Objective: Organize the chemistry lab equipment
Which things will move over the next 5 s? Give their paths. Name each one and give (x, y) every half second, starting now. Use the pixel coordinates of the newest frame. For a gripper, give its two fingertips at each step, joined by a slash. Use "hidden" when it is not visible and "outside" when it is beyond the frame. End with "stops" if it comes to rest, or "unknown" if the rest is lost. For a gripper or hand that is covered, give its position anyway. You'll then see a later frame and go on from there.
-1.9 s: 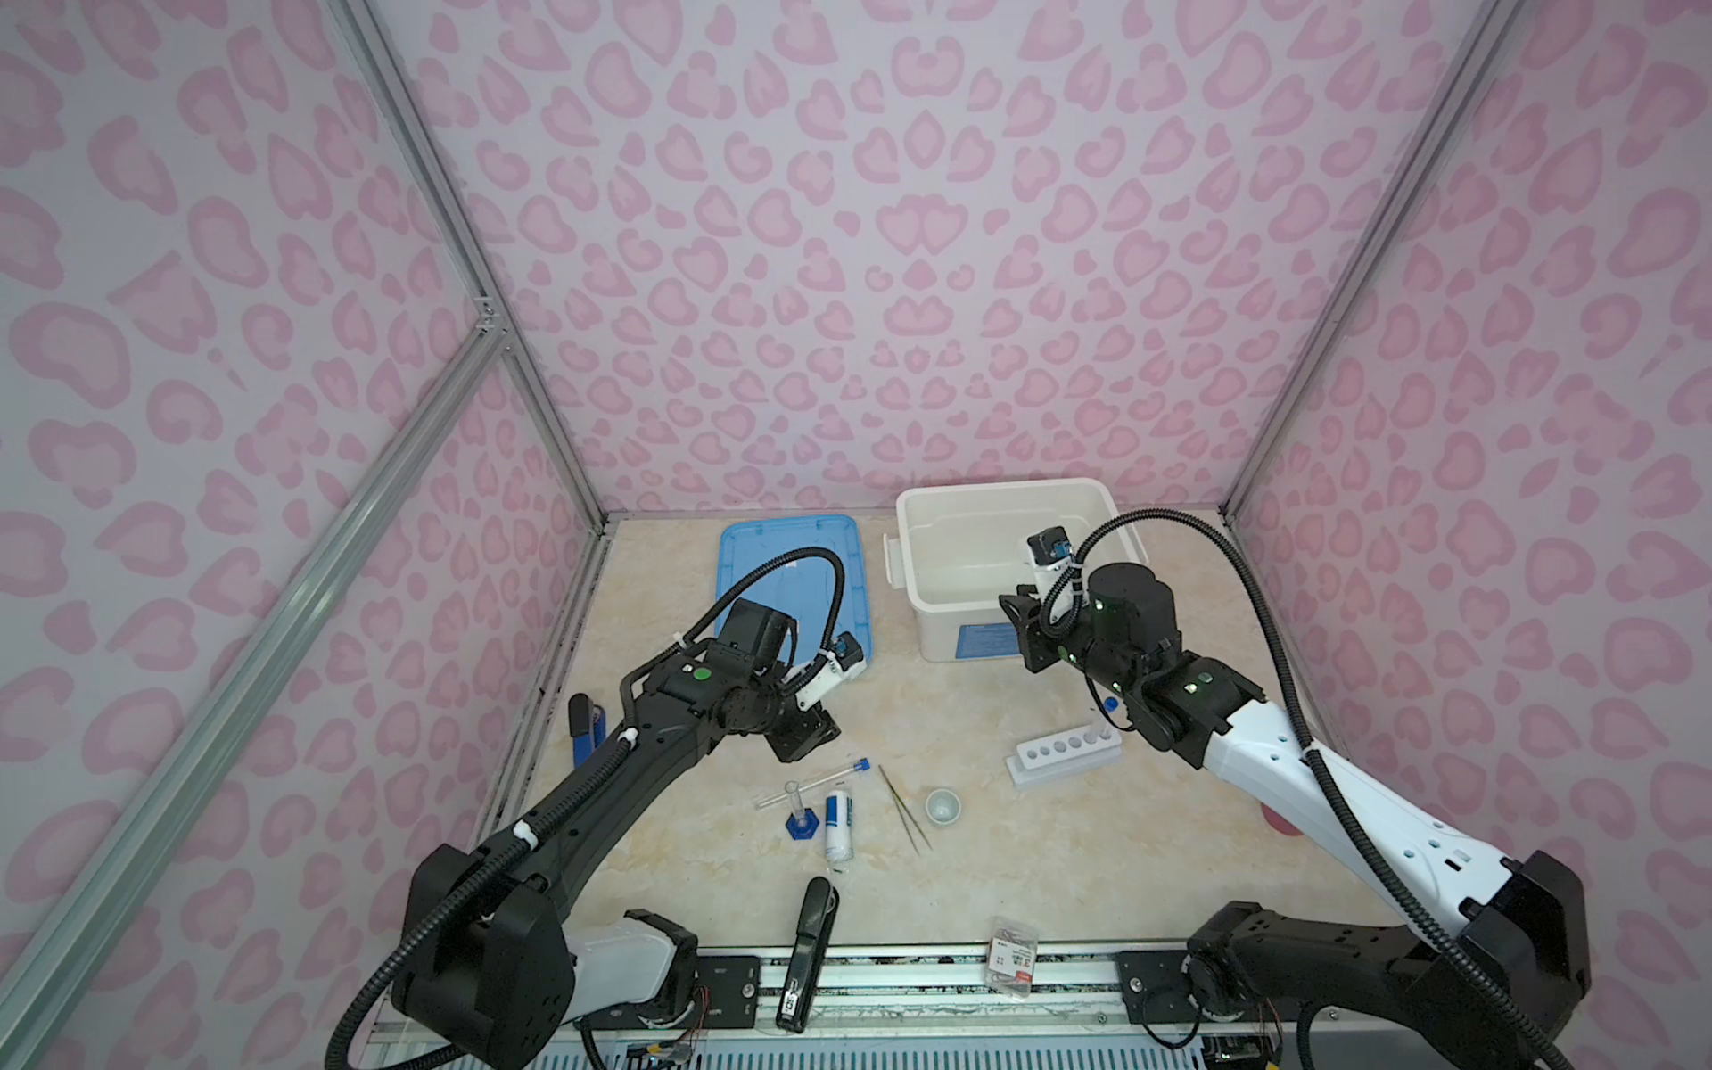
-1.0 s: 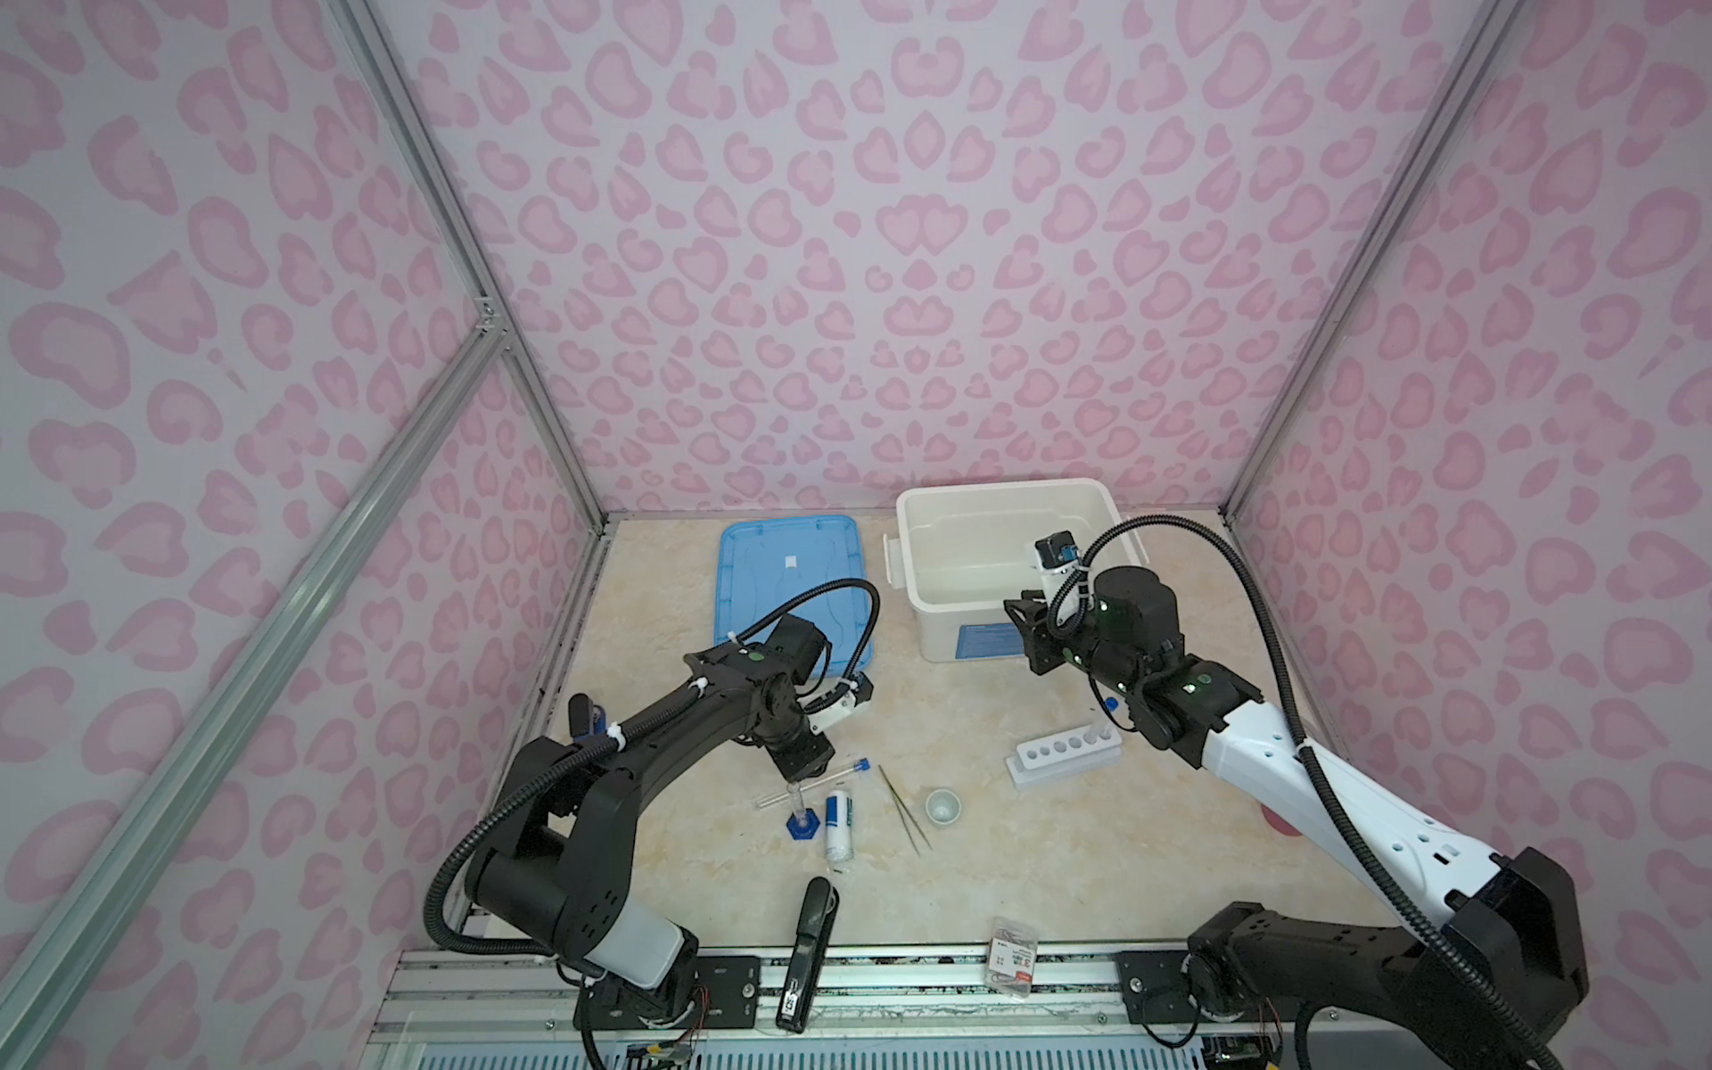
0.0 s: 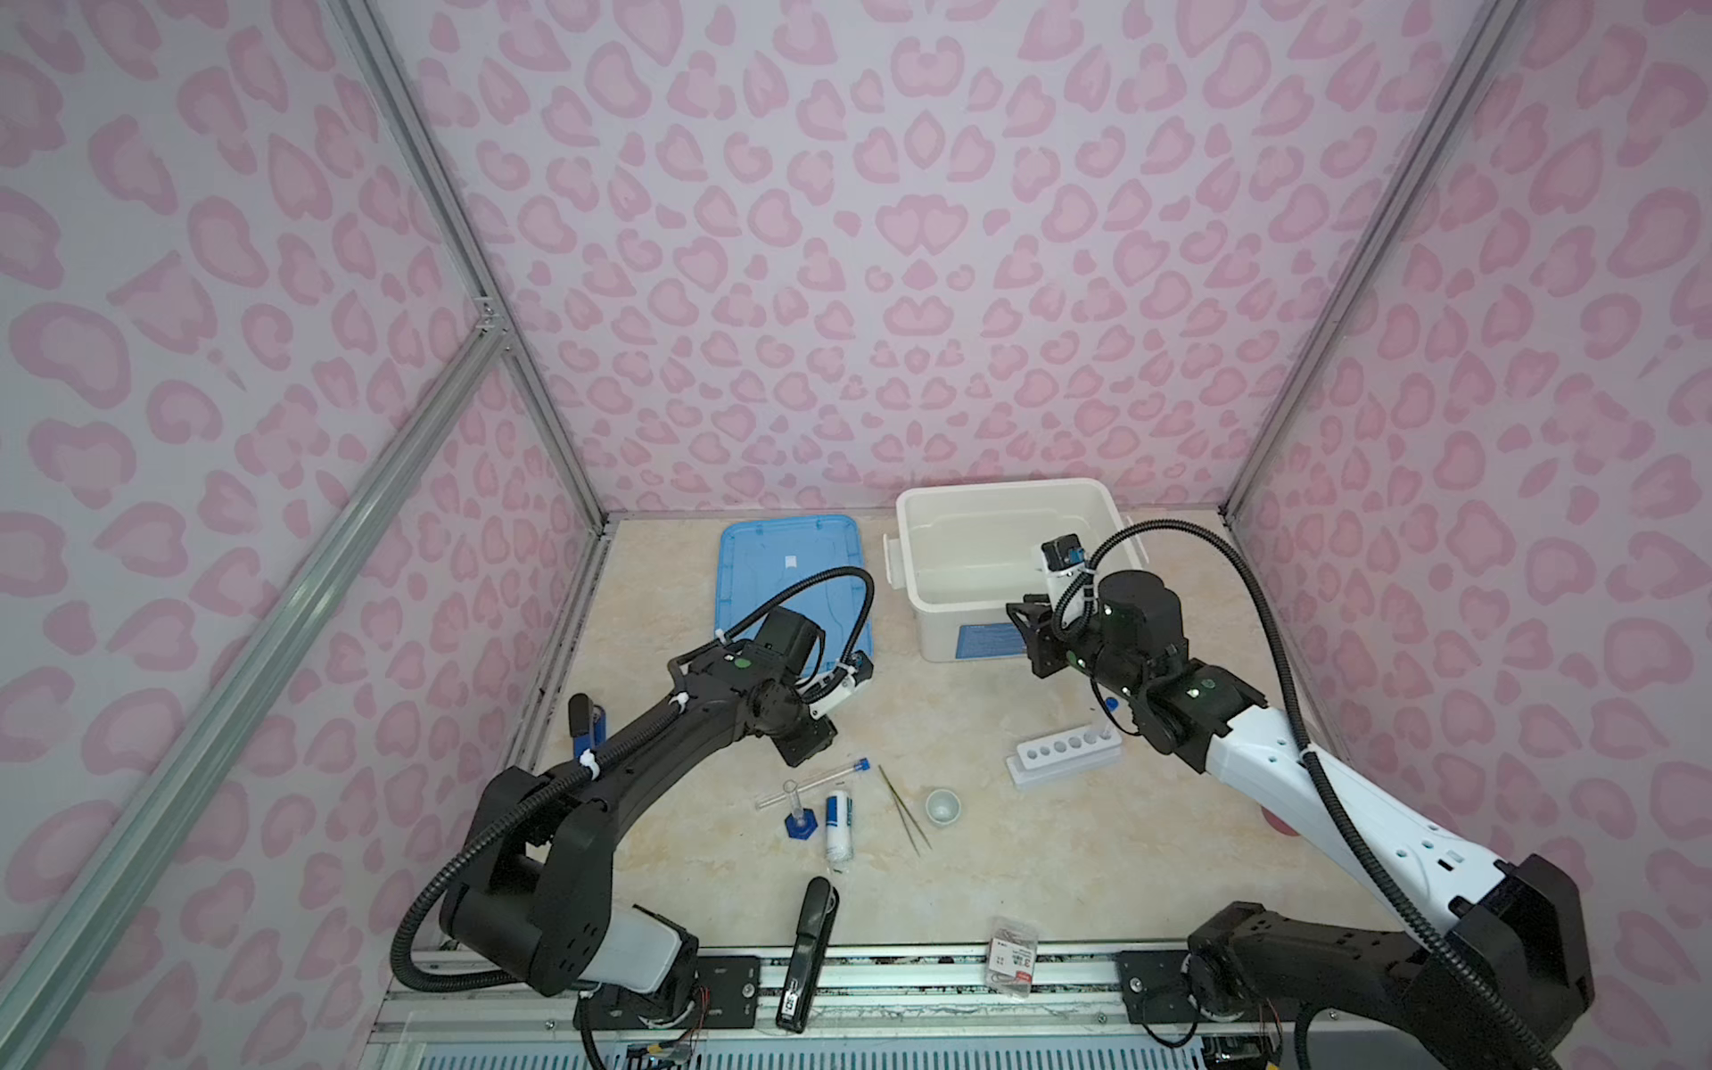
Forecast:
test tube with blue cap: (813, 784) (813, 784) (813, 784) (813, 784) (813, 784) (813, 784) (813, 784) (811, 782) (808, 777) (806, 770) (812, 749)
robot's left gripper: (811, 722)/(827, 746) (810, 734)/(825, 757) (809, 746)/(823, 769) (810, 749)/(823, 772) (811, 755)/(824, 777) (814, 746)/(826, 769) (818, 754)/(830, 777) (815, 759)/(827, 782) (815, 766)/(823, 781) (816, 766)/(820, 774) (819, 745)/(824, 754)

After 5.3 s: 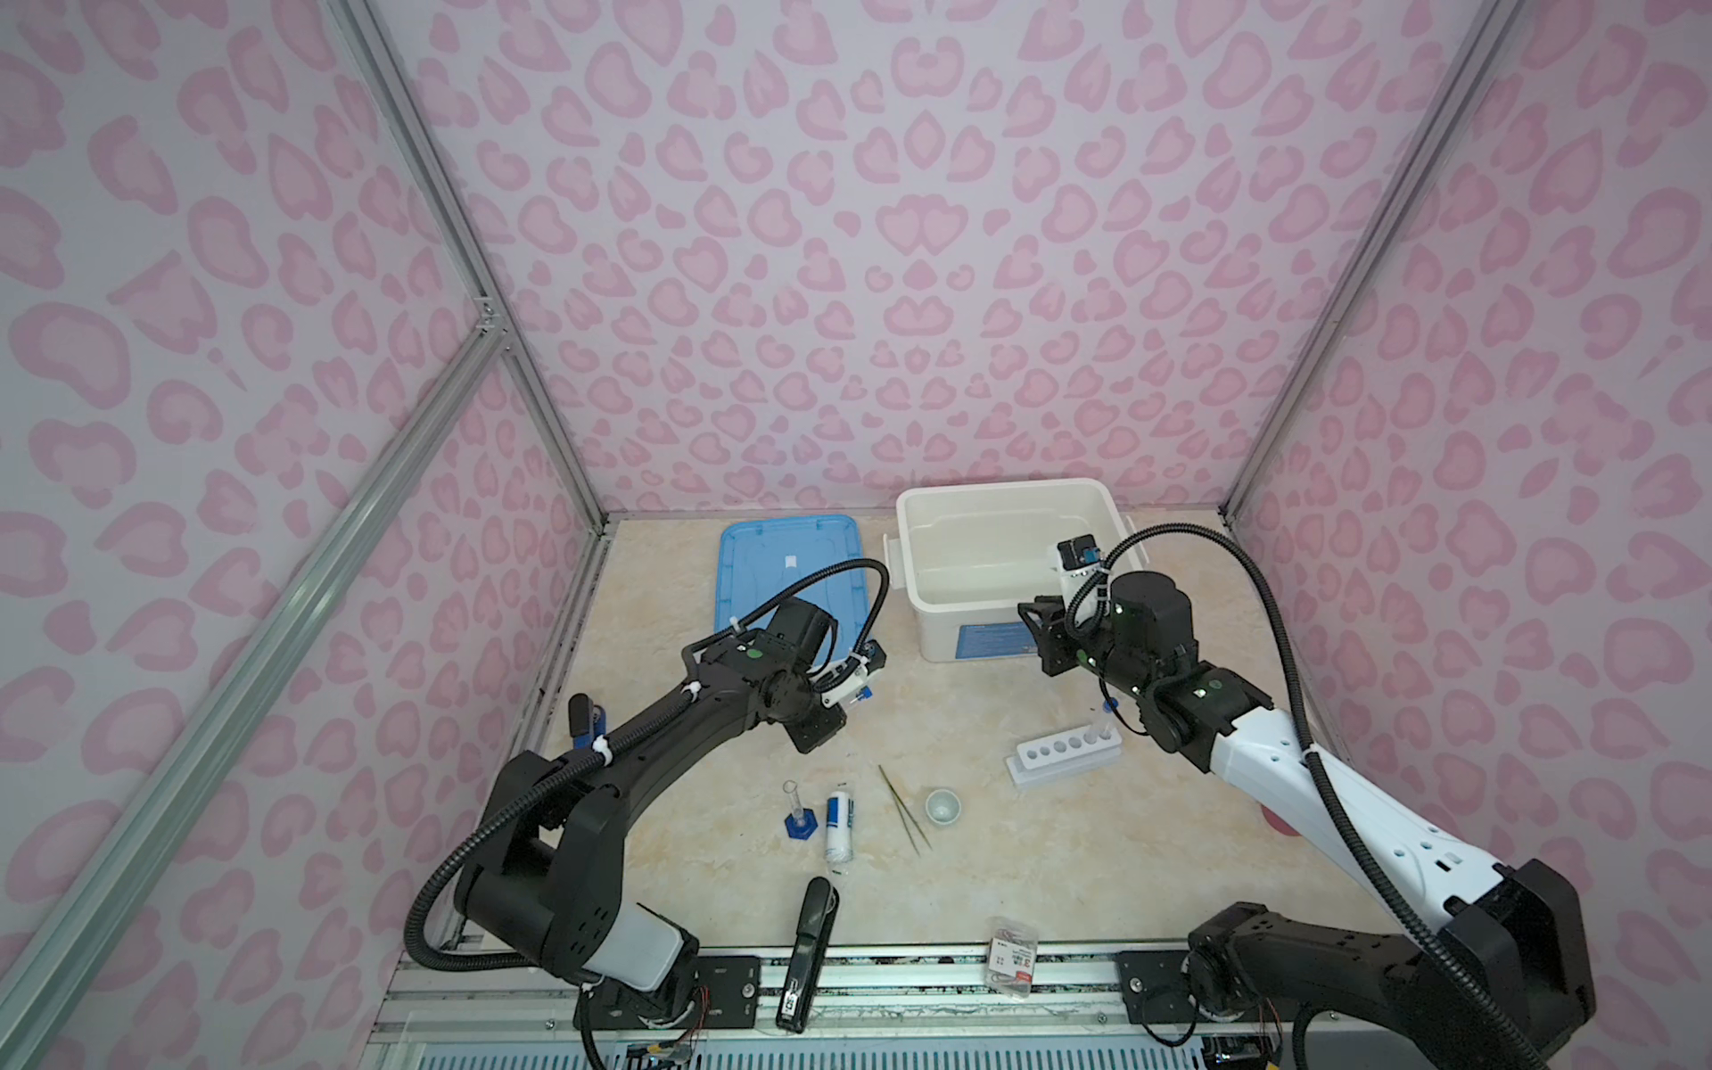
test tube with blue cap: (819, 725) (835, 671) (848, 658) (859, 663) (859, 665) (859, 666) (862, 664) (928, 672) (1035, 687) (1071, 705) (1088, 724)
robot's left gripper: (828, 713)/(833, 722) (847, 662)/(852, 671) (866, 651)/(871, 660) (878, 656)/(882, 665) (879, 657)/(883, 666) (878, 656)/(882, 666) (877, 654)/(883, 667) (867, 640)/(882, 670) (859, 629)/(876, 657) stops
robot's right gripper: (1020, 607)/(1035, 602) (1012, 617)/(1026, 611) (974, 628)/(986, 619) (914, 635)/(923, 623) (885, 641)/(891, 629) (879, 644)/(886, 632) (879, 638)/(883, 632) (911, 622)/(917, 617) (1030, 645)/(1039, 642) (1075, 669)/(1085, 667) (1083, 691)/(1092, 689)

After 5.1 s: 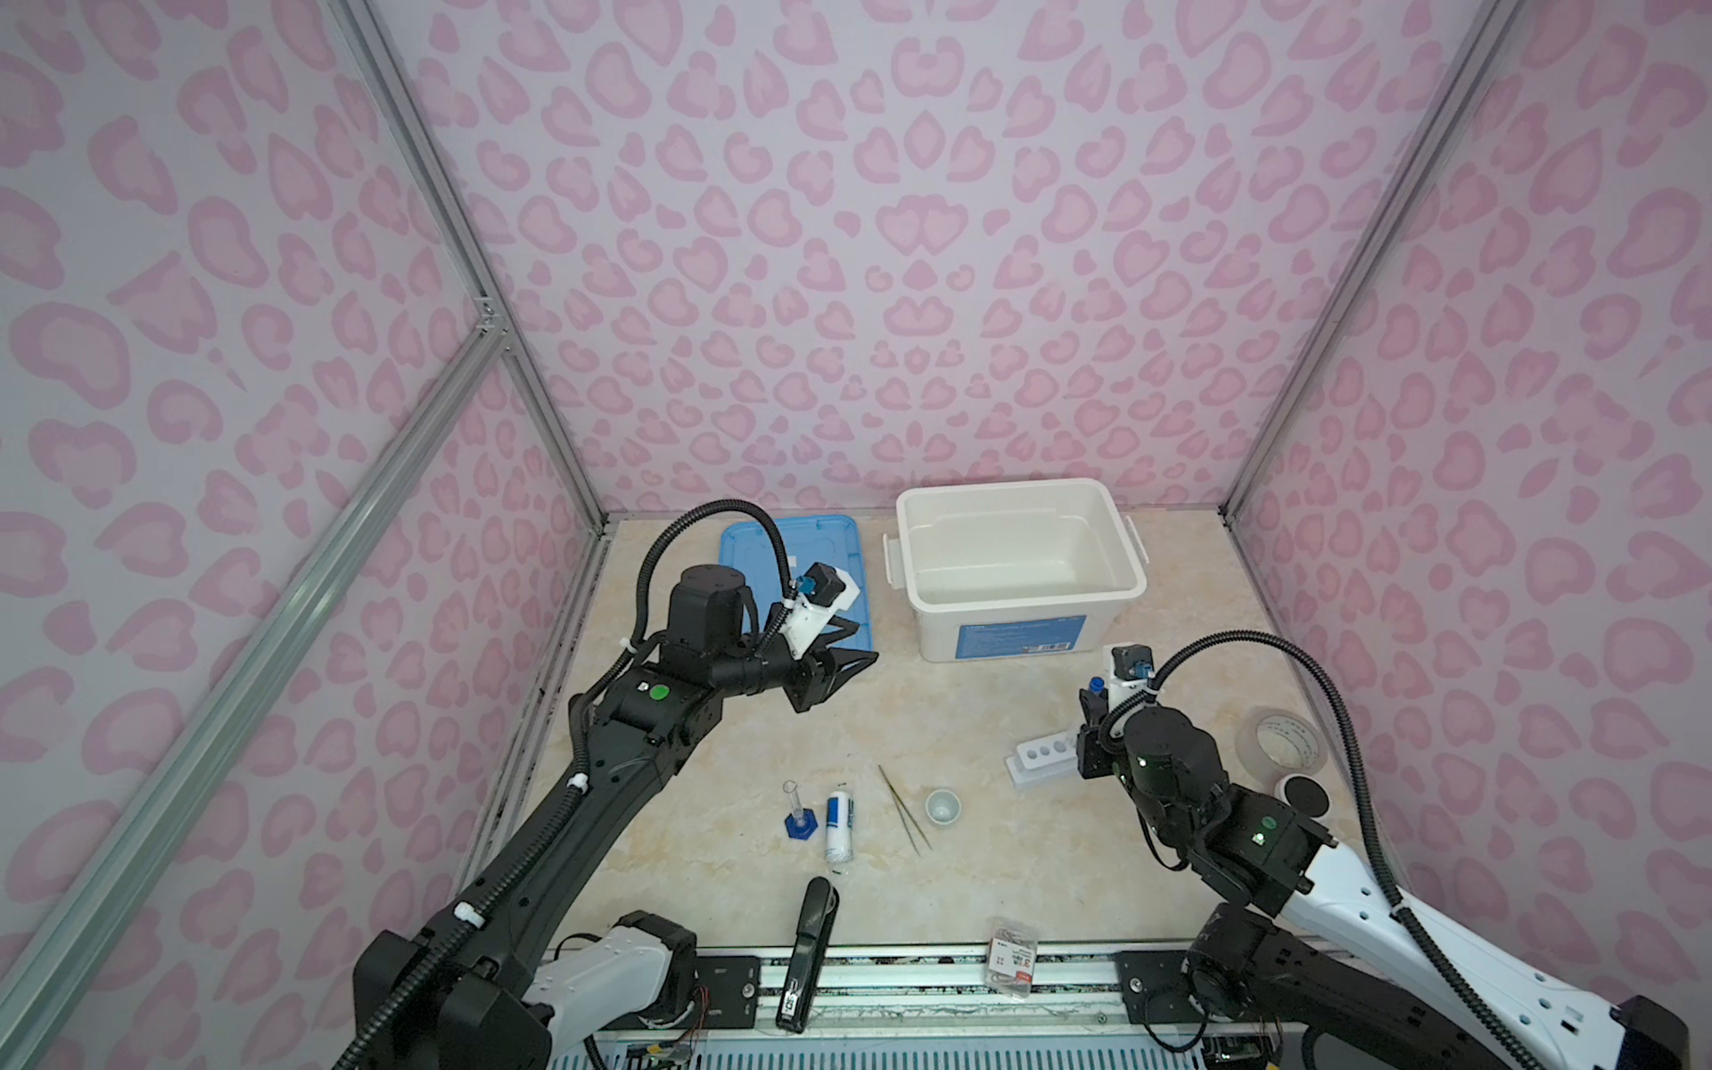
robot's left gripper: (858, 629)/(876, 656) (859, 629)/(875, 656) (859, 629)/(876, 656) (859, 630)/(876, 656) (859, 630)/(876, 656) (859, 630)/(876, 656) (859, 631)/(876, 657) (853, 621)/(872, 645) (813, 584)/(848, 610) (740, 603)/(796, 625) (687, 630)/(748, 638)
robot's right gripper: (1083, 693)/(1093, 692) (1086, 698)/(1096, 697) (1085, 697)/(1094, 696) (1087, 698)/(1097, 697) (1085, 704)/(1095, 702) (1082, 709)/(1093, 707) (1081, 709)/(1095, 708) (1074, 697)/(1091, 695) (1067, 655)/(1089, 650) (975, 675)/(1002, 655) (862, 752)/(885, 716)

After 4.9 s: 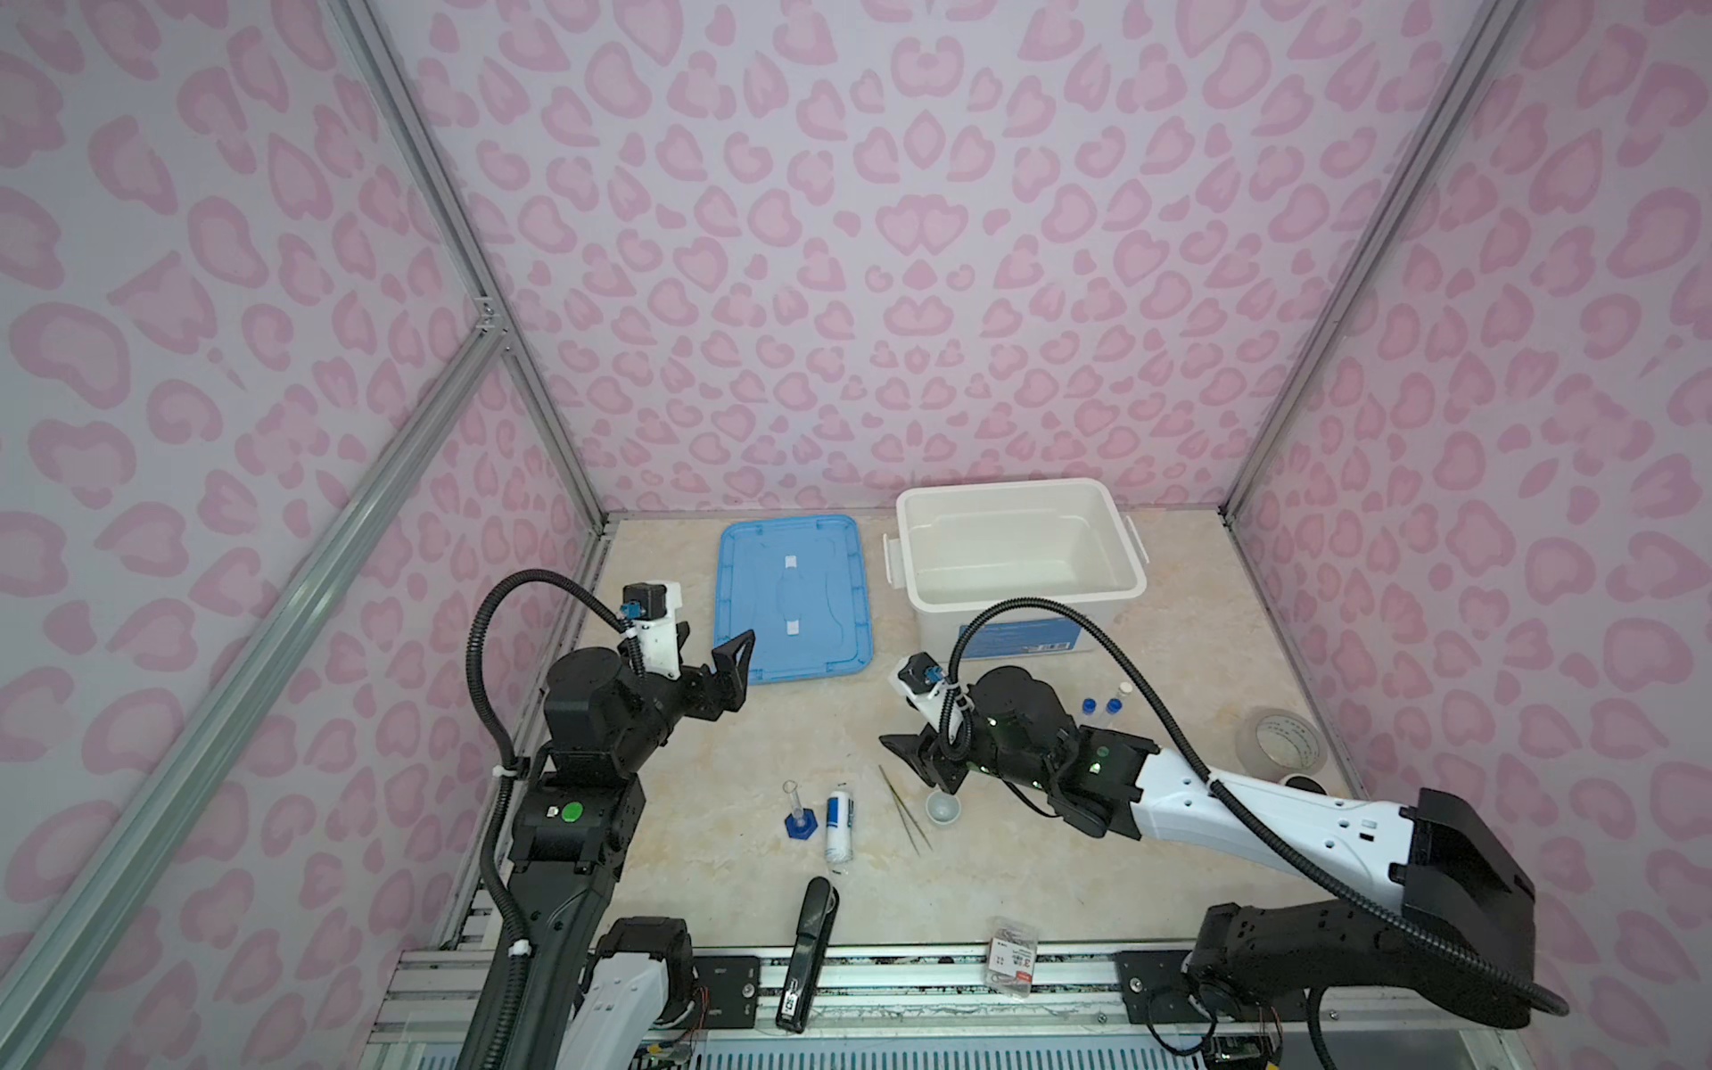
graduated cylinder with blue base: (797, 811) (797, 811) (797, 811) (797, 811) (797, 811) (797, 802) (824, 738) (879, 660) (942, 579) (951, 539) (936, 532)
robot's left gripper: (689, 626)/(750, 634) (701, 632)/(756, 642) (716, 635)/(766, 647) (725, 637)/(770, 650) (730, 638)/(769, 650) (733, 638)/(767, 649) (733, 633)/(766, 644) (741, 609)/(772, 621) (801, 602)/(831, 623) (841, 609)/(868, 635) (841, 620)/(867, 645)
robot's right gripper: (882, 738)/(906, 703) (809, 790)/(827, 752) (786, 798)/(801, 763) (779, 799)/(790, 774) (775, 793)/(781, 780) (780, 782)/(784, 774) (803, 726)/(808, 718) (870, 630)/(876, 623) (944, 535)/(951, 530) (955, 492)/(962, 488) (927, 495)/(934, 493)

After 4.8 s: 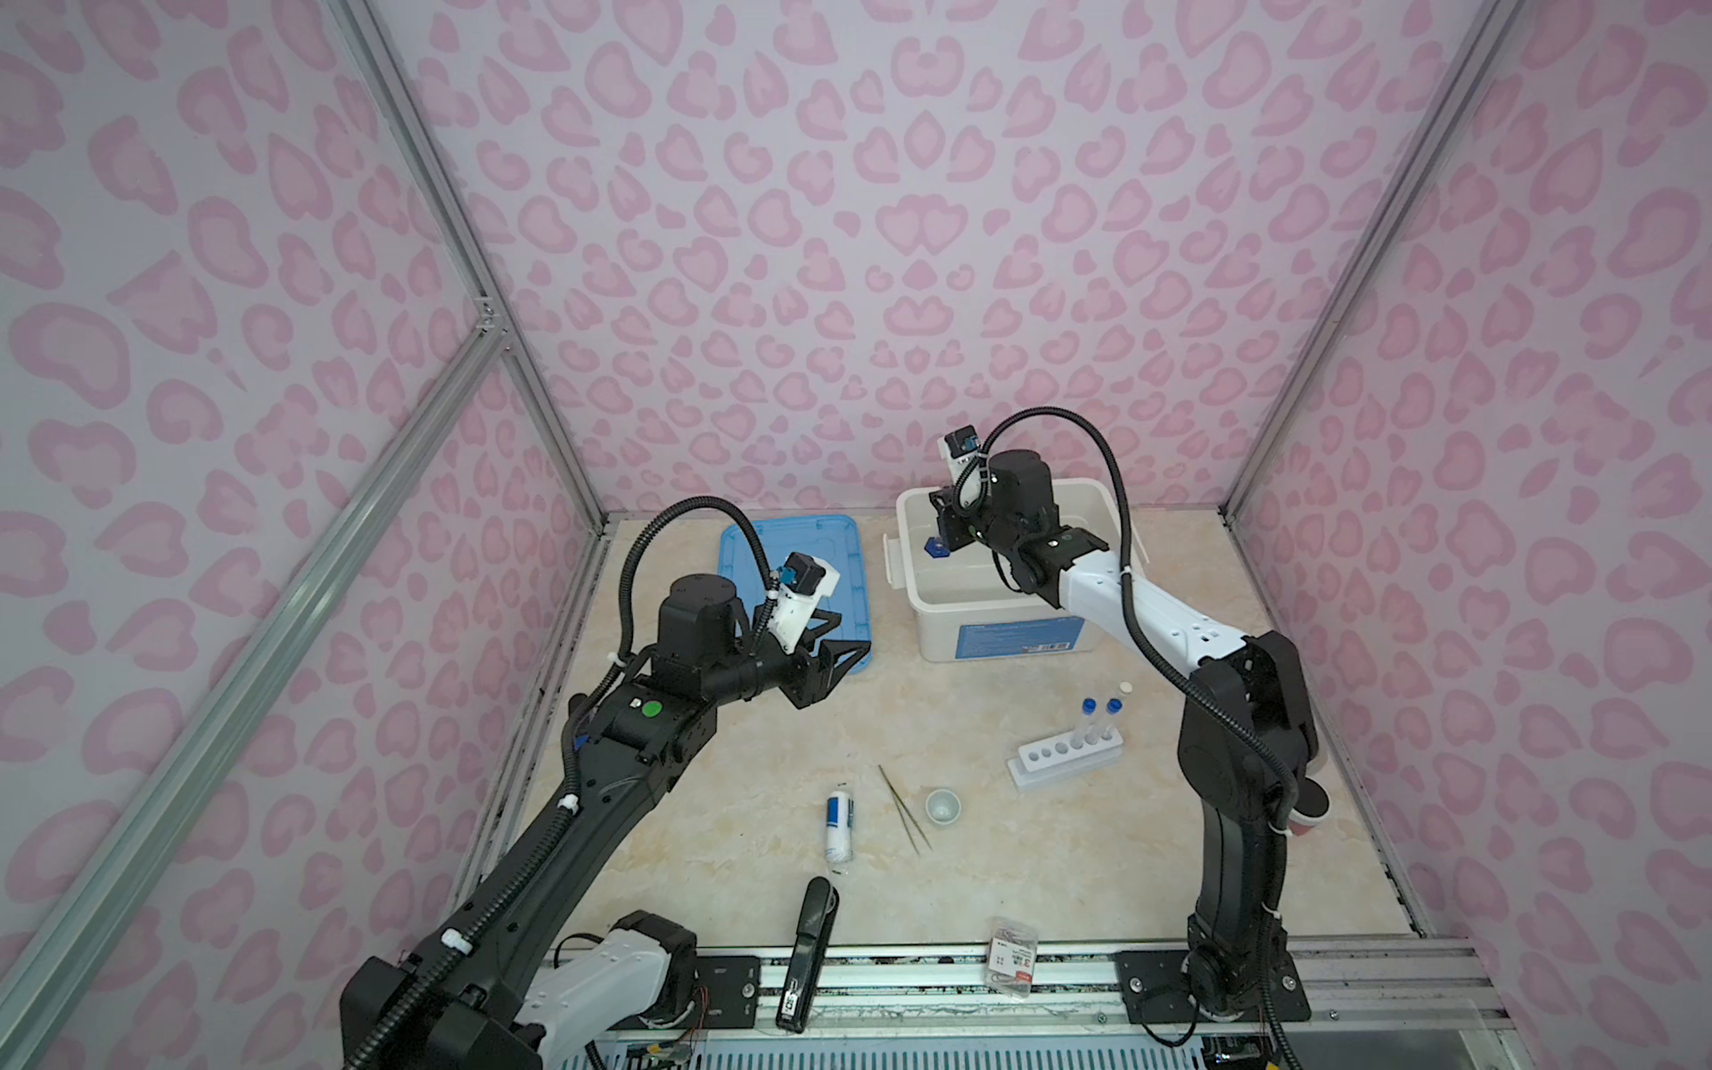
graduated cylinder with blue base: (939, 530) (932, 536) (928, 547) (926, 556) (926, 566) stops
robot's right gripper: (934, 494)/(941, 491) (924, 501)/(931, 498) (919, 519)/(926, 516) (916, 528)/(922, 525) (915, 536)/(921, 533) (915, 538)/(921, 536) (913, 541)/(924, 536) (911, 532)/(928, 524) (921, 512)/(939, 503) (933, 488)/(952, 478) (960, 518)/(983, 507)

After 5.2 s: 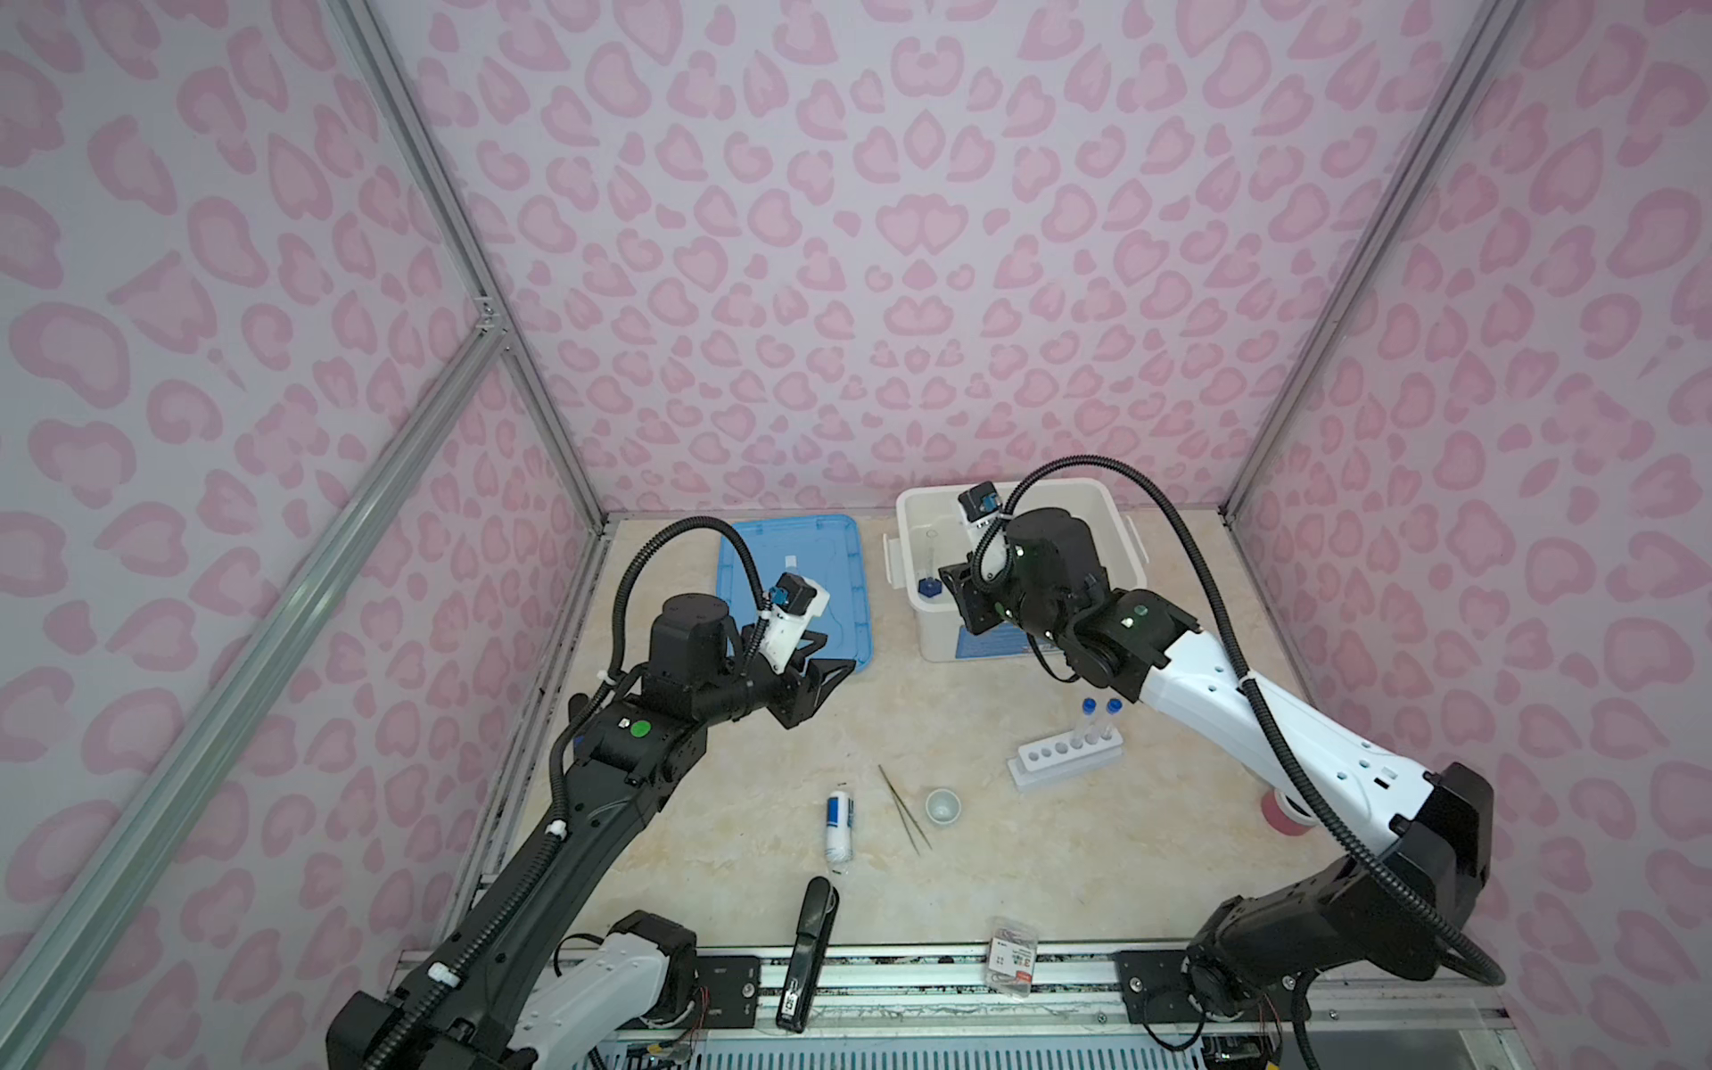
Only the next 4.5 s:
white bottle with blue label: (837, 827) (837, 827) (837, 827) (837, 827) (837, 829) (846, 812) (856, 790) (867, 768) (907, 670) (942, 577)
robot's left gripper: (827, 640)/(853, 664) (790, 677)/(818, 695) (781, 683)/(808, 701) (767, 678)/(798, 697) (767, 677)/(798, 695) (768, 677)/(799, 695) (770, 678)/(800, 695) (776, 673)/(806, 690) (795, 652)/(822, 670) (817, 640)/(844, 658)
robot's right gripper: (944, 572)/(969, 559) (895, 702)/(926, 691) (839, 786)/(874, 773) (818, 818)/(853, 807) (817, 818)/(847, 808) (827, 820)/(851, 810) (840, 798)/(855, 792) (852, 753)/(867, 748) (880, 667)/(896, 664) (928, 545)/(944, 543)

